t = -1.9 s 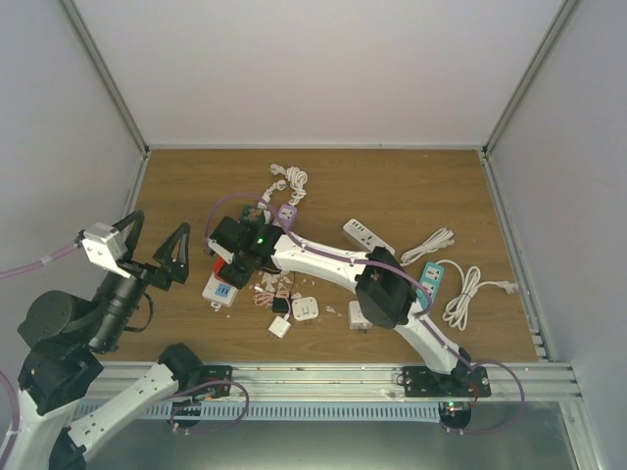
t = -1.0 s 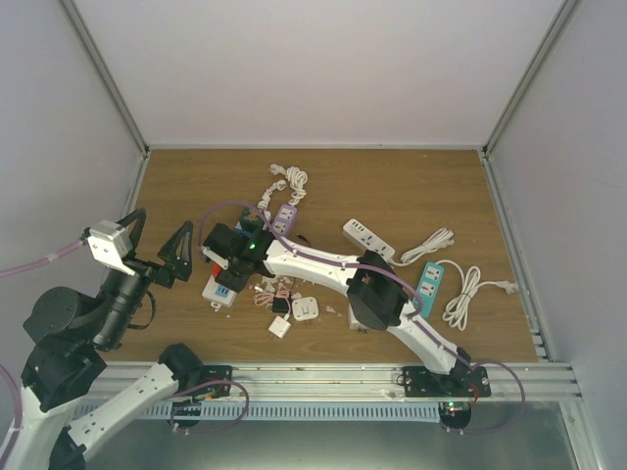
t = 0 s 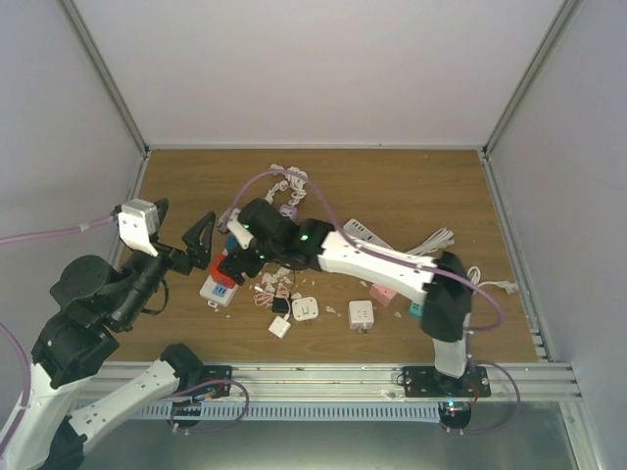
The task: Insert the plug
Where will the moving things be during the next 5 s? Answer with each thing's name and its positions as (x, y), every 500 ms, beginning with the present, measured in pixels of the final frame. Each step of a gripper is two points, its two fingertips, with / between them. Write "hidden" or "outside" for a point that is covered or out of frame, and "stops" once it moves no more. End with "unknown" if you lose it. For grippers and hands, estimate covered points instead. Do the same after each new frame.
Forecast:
white cube adapter: (361, 314) (361, 314) (361, 314) (361, 314) (361, 314) (358, 313) (335, 281) (324, 256) (318, 249) (322, 251) (331, 256)
robot's left gripper: (169, 199)/(215, 212) (200, 204)/(242, 220) (247, 222)/(282, 240) (260, 223)/(293, 240) (257, 226)/(290, 243) (261, 235)/(293, 250) (282, 262)/(307, 273) (302, 263)/(318, 275) (310, 255)/(316, 264) (318, 257)/(319, 263) (323, 254)/(324, 271)
robot's right gripper: (220, 269)/(244, 241) (307, 237)/(341, 228) (352, 276)/(380, 276) (347, 305)/(375, 304) (346, 306)/(372, 305) (346, 306)/(369, 306) (325, 275)/(347, 274) (321, 244)/(334, 242) (314, 241)/(320, 237) (319, 244)/(321, 238) (328, 247)/(341, 223)

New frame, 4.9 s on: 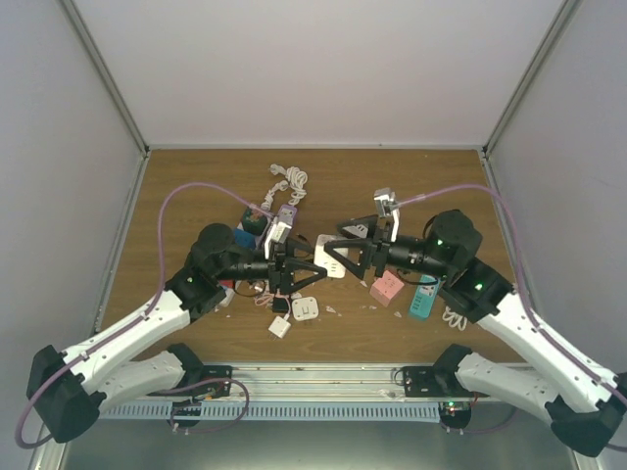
white cube adapter: (331, 257) (327, 256) (322, 264) (318, 267) (339, 248) (366, 233) (377, 230) (376, 229) (375, 229) (372, 229) (369, 229)
robot's left gripper: (323, 256)/(325, 271) (317, 248)/(318, 273) (311, 256)/(312, 283) (310, 259)/(310, 285) (298, 239)/(307, 281) (281, 216)/(303, 254) stops
robot's right gripper: (325, 247)/(336, 227) (329, 256)/(348, 217) (321, 282)/(329, 243) (316, 282)/(318, 258) (326, 266)/(332, 243) (362, 242)/(375, 228) (368, 239)/(380, 226) (365, 238)/(376, 225) stops

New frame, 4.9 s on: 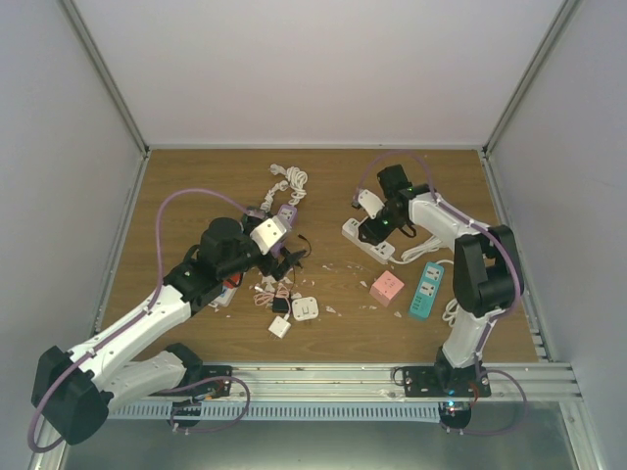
white cube adapter: (370, 231) (360, 219) (356, 214) stops
pink cube adapter: (387, 287) (387, 287) (387, 287) (387, 287) (387, 287) (387, 287) (387, 287) (387, 287) (387, 287) (380, 287) (351, 274)
short white power strip: (368, 241) (361, 229) (358, 224) stops
teal power strip: (426, 290) (426, 290) (426, 290) (426, 290) (426, 290) (426, 290) (426, 290) (426, 290) (426, 290) (410, 280) (381, 274)
robot's left gripper: (280, 220)/(304, 252) (276, 217)/(302, 249) (276, 217)/(302, 249) (276, 217)/(302, 249) (276, 217)/(302, 248) (271, 209)/(300, 238) (261, 202)/(295, 222) (261, 225)/(293, 240) (262, 230)/(293, 246) (266, 232)/(296, 249) (274, 241)/(303, 254)
robot's right gripper: (361, 239)/(374, 226) (349, 223)/(366, 214) (348, 222)/(365, 214) (347, 221)/(364, 214) (348, 221)/(365, 213) (348, 230)/(377, 218) (368, 216)/(404, 212) (406, 270)/(438, 285) (415, 277)/(439, 290) (401, 272)/(421, 279) (371, 264)/(390, 277)

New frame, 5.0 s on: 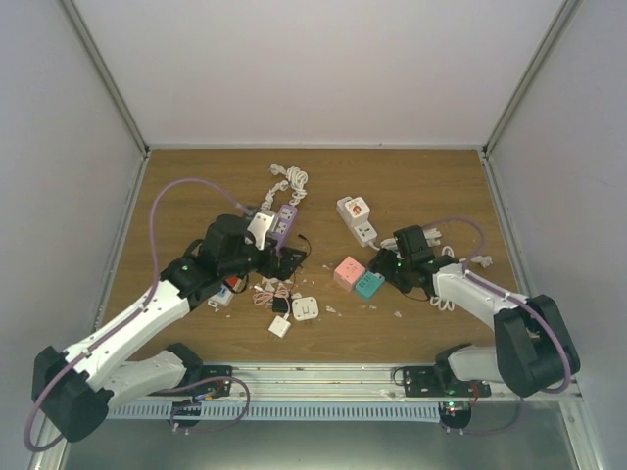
pink cube adapter: (349, 273) (349, 273) (351, 273) (349, 264) (343, 240) (316, 220) (309, 238) (352, 328) (391, 366) stops
robot's left gripper: (276, 243)/(305, 255) (321, 263)/(348, 281) (338, 264)/(365, 283) (340, 267)/(358, 281) (333, 240)/(354, 251) (299, 218)/(320, 218) (291, 236)/(307, 226) (285, 248)/(296, 232) (270, 252)/(291, 242) (308, 285)/(332, 297) (364, 331)/(372, 369)
robot's right gripper: (370, 264)/(390, 277) (381, 249)/(406, 265) (385, 260)/(410, 275) (385, 260)/(409, 275) (369, 252)/(394, 256) (342, 243)/(370, 226) (332, 258)/(359, 225) (303, 282)/(322, 247) (318, 289)/(352, 272) (367, 264)/(399, 274) (378, 268)/(408, 283)

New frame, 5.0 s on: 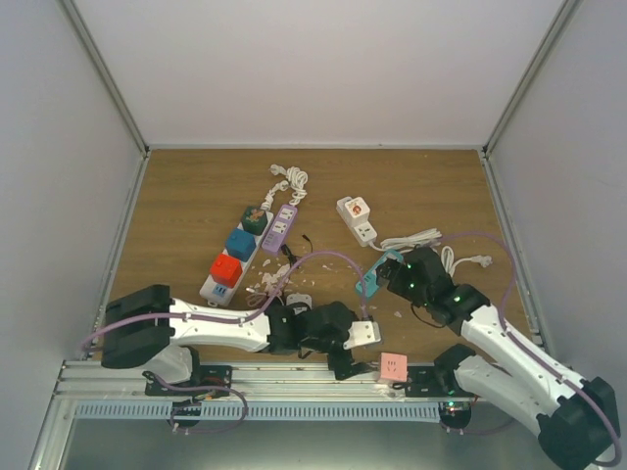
pink cube adapter: (393, 368) (393, 368) (380, 341) (367, 313) (354, 286) (352, 278) (349, 273) (346, 273) (353, 266) (375, 252) (389, 256)
robot's left gripper: (365, 331)/(372, 370) (384, 348)/(382, 383) (388, 353)/(387, 378) (374, 338)/(374, 364) (345, 277)/(350, 302) (344, 263)/(341, 286) (341, 263)/(338, 281) (339, 268)/(336, 282) (332, 245)/(340, 268) (268, 214)/(299, 237) (247, 233)/(280, 253)
robot's right gripper: (378, 268)/(408, 283) (380, 268)/(409, 283) (381, 268)/(410, 282) (382, 267)/(411, 281) (367, 257)/(391, 258) (359, 266)/(371, 241) (354, 280)/(361, 255) (344, 277)/(347, 265) (344, 267)/(351, 258) (368, 242)/(390, 245) (381, 244)/(403, 256)

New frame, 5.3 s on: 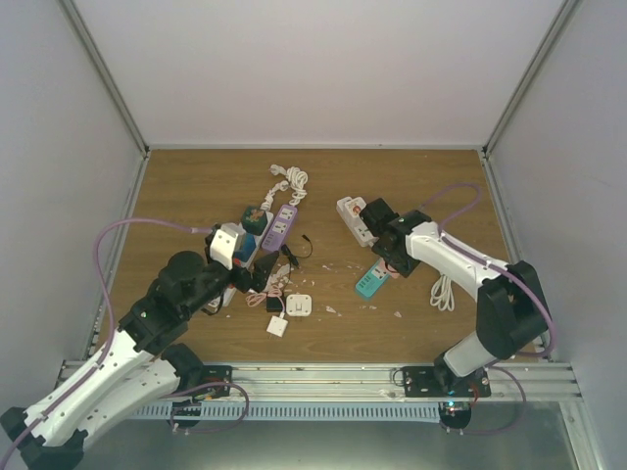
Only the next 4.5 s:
robot's left gripper: (243, 233)/(277, 252) (246, 235)/(280, 254) (249, 236)/(281, 257) (250, 237)/(282, 257) (250, 237)/(282, 257) (251, 237)/(283, 258) (251, 237)/(283, 258) (251, 237)/(284, 258) (256, 242)/(287, 260) (250, 227)/(285, 240)
robot's right gripper: (389, 250)/(408, 266) (392, 245)/(408, 262) (391, 243)/(407, 260) (392, 243)/(407, 261) (395, 247)/(413, 263) (396, 252)/(413, 268) (396, 255)/(412, 272) (400, 255)/(416, 272) (381, 231)/(415, 249) (306, 260)/(340, 258)

